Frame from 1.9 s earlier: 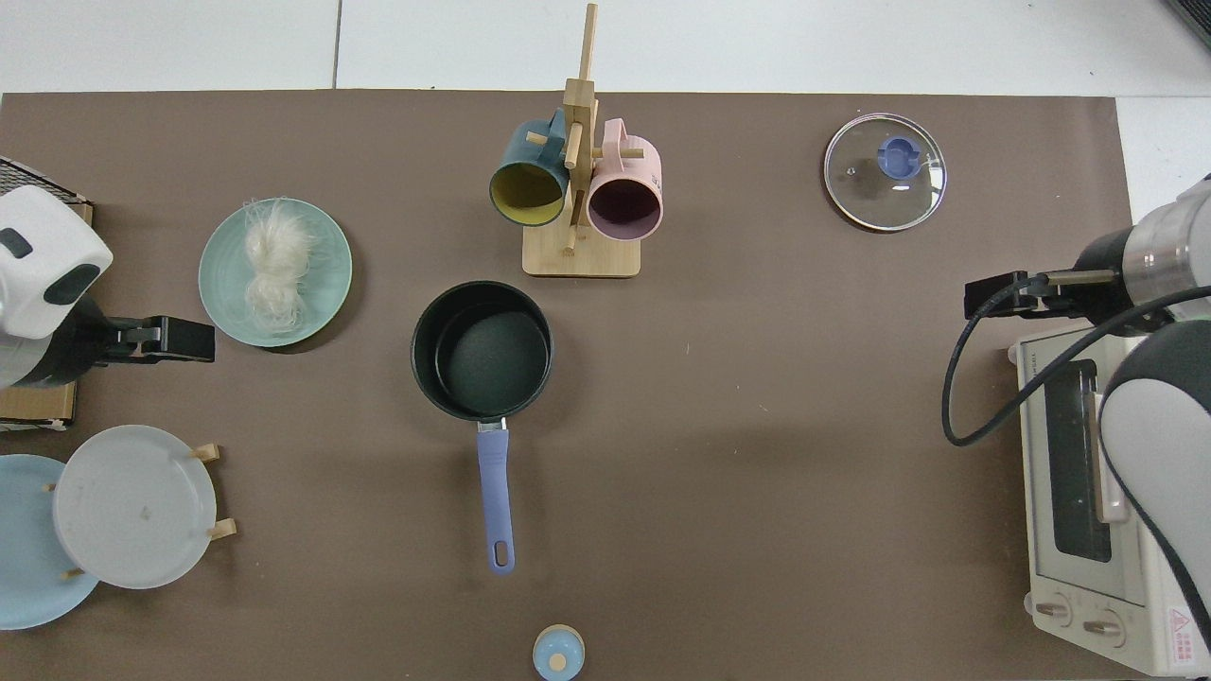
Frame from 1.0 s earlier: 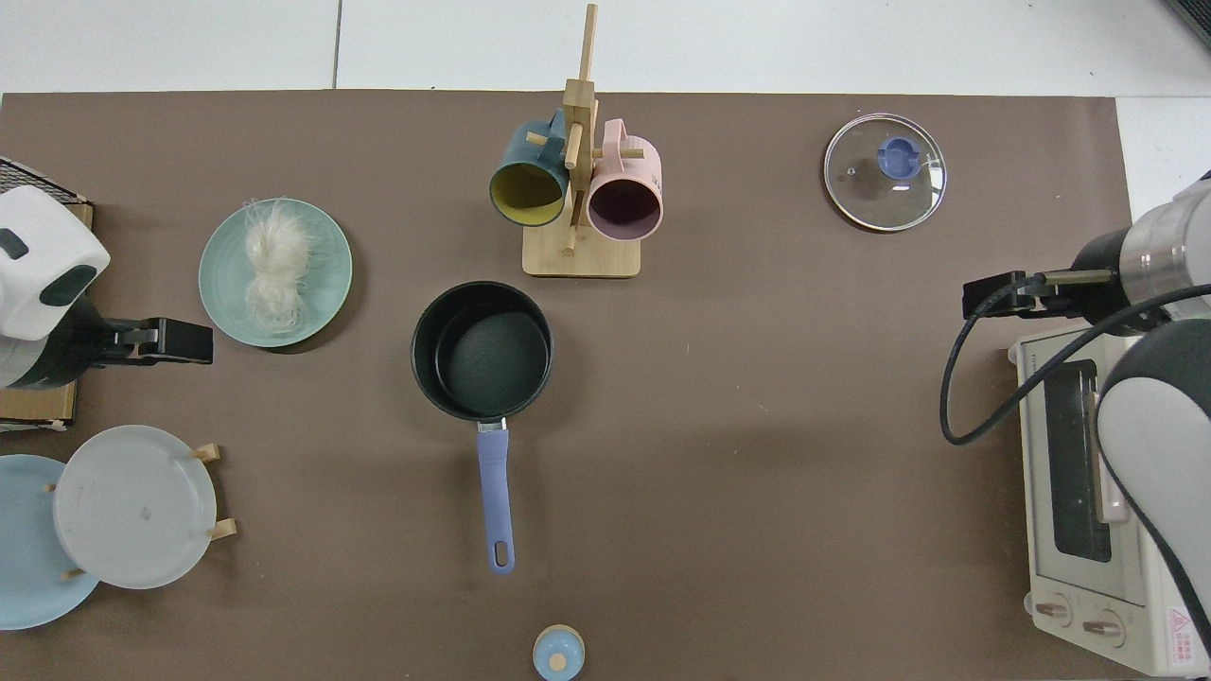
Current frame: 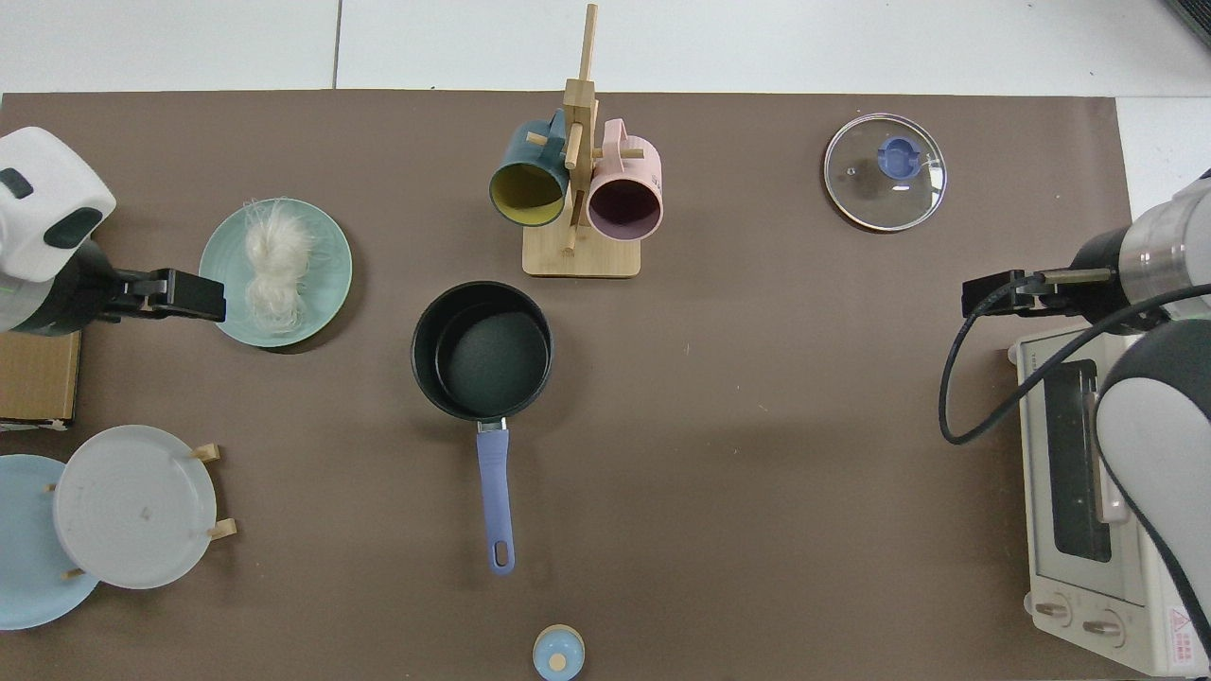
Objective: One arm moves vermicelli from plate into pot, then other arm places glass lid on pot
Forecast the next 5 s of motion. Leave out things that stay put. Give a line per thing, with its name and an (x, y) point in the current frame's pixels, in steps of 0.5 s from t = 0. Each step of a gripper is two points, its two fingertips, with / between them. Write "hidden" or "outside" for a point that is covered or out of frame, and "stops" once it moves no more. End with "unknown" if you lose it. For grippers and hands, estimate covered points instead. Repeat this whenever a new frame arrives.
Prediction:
white vermicelli bundle: (278, 267) (278, 267) (278, 267) (278, 269) (276, 270) (272, 269) (289, 273) (440, 335) (481, 356) stops
glass lid with blue knob: (884, 172) (884, 172) (884, 172) (884, 172) (884, 172) (898, 153) (912, 144) (1002, 204) (1019, 242) (960, 260) (720, 312)
robot's left gripper: (242, 280)/(152, 282) (276, 247)/(200, 250) (312, 250)/(245, 252) (326, 271)/(264, 274) (304, 273)/(274, 272) (284, 271)/(251, 268) (421, 312)/(389, 310) (500, 354)/(471, 354) (505, 351)/(460, 352) (432, 304)/(351, 308) (197, 284)/(110, 274)
robot's right gripper: (1073, 288)/(977, 289) (951, 158)/(873, 163) (937, 148)/(871, 153) (936, 149)/(872, 152) (930, 156)/(869, 158) (921, 143)/(880, 145) (1013, 137)/(961, 139) (1081, 218)/(1025, 219) (1065, 230)/(1009, 232) (972, 249)/(915, 252) (755, 303)/(693, 308)

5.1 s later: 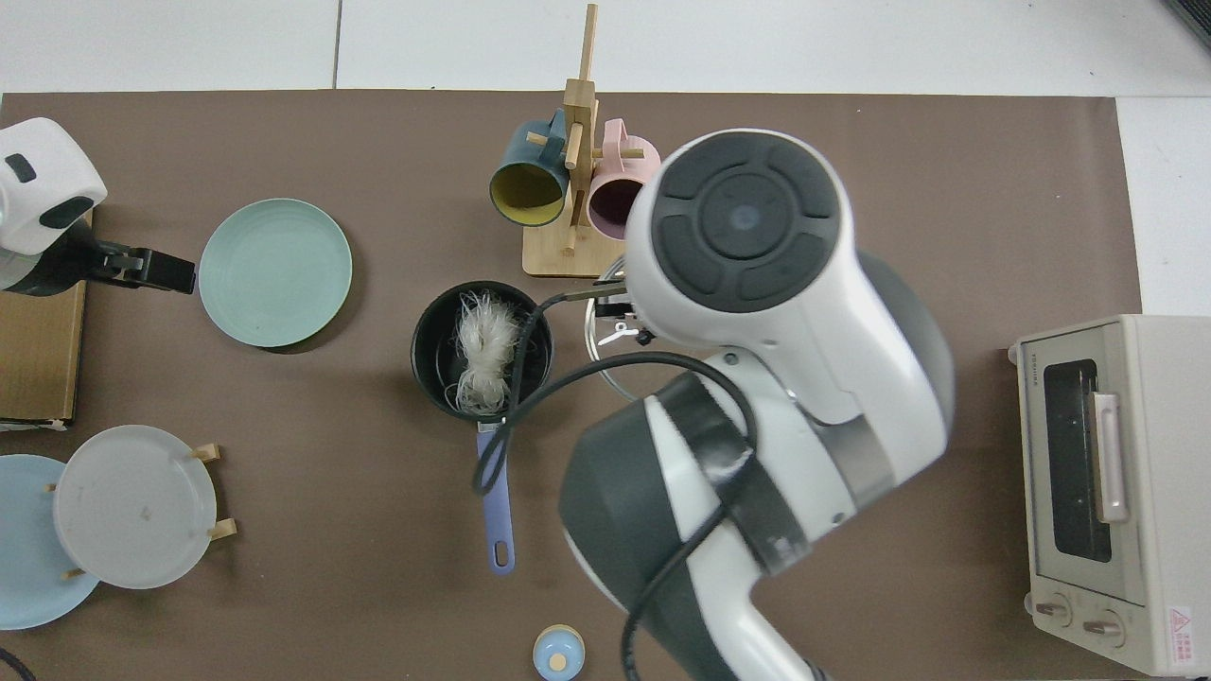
glass lid with blue knob: (670, 323) (490, 345) (487, 349) (482, 348) (481, 348) (481, 348) (481, 348) (481, 348) hidden (481, 348) (481, 348)
robot's left gripper: (187, 284)/(96, 272) (188, 307)/(89, 305) (203, 307)/(103, 304) stops
robot's right gripper: (710, 303)/(648, 306) (535, 342)/(482, 343) (501, 341)/(451, 345) (493, 334)/(446, 343) (501, 328)/(454, 337) (501, 329)/(454, 339) (501, 331)/(454, 340) (531, 308)/(453, 321) (740, 274)/(644, 275) (985, 288)/(889, 288) (1043, 324)/(945, 324)

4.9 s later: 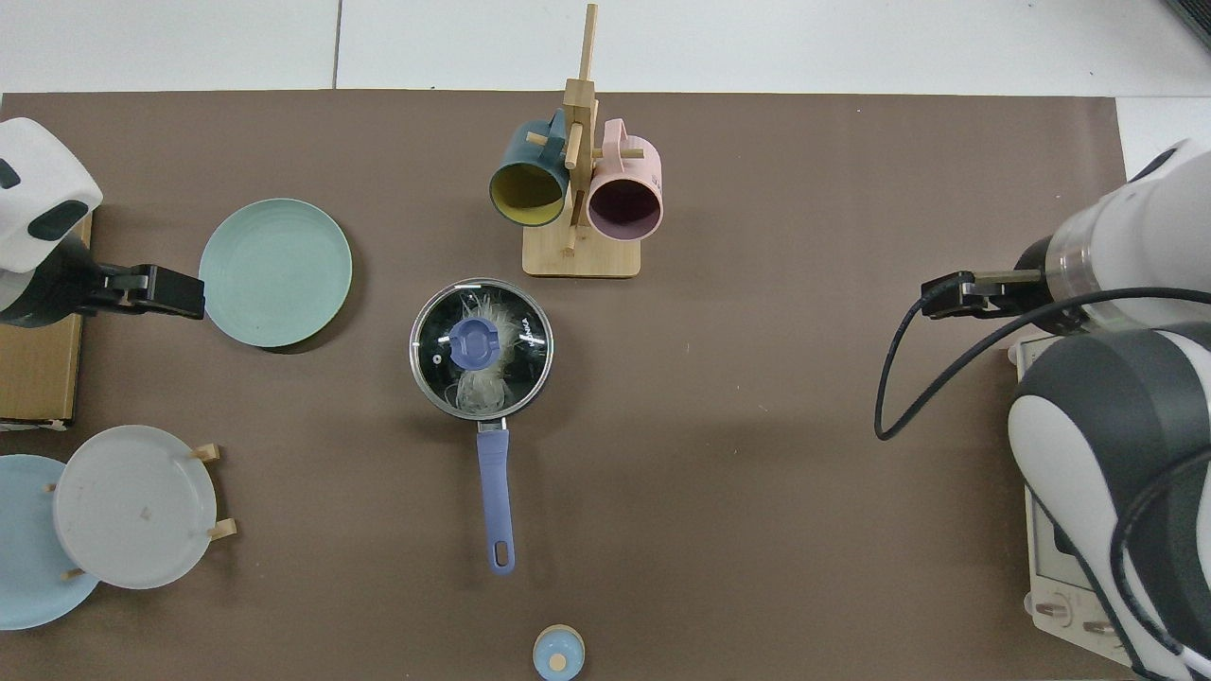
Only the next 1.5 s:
robot's right gripper: (1041, 312)/(942, 311) (1044, 353)/(950, 356) (1050, 323)/(954, 326) unknown

